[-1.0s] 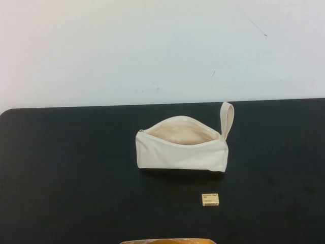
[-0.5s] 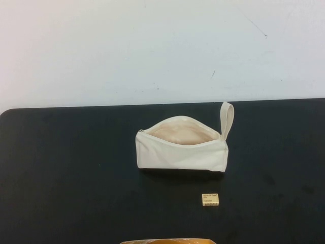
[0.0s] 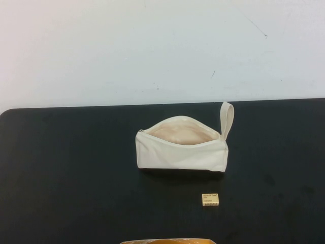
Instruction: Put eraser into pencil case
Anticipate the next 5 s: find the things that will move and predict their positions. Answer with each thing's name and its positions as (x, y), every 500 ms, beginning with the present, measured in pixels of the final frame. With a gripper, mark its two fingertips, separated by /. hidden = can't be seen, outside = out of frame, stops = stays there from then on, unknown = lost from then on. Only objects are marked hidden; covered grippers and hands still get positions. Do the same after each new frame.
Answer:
robot's right gripper: outside outside outside outside (300, 176)/(300, 176) (237, 195)/(237, 195) (203, 185)/(223, 182) (205, 196)/(227, 191) (202, 205)/(223, 200) (206, 202)/(214, 200) (193, 172)/(198, 169)

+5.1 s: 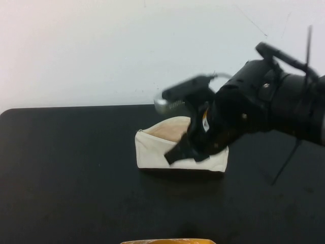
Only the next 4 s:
robot's right gripper: (190, 154)/(195, 152) (183, 121)/(194, 117) (205, 108)/(208, 107) (309, 131)/(309, 131) outside outside outside outside outside

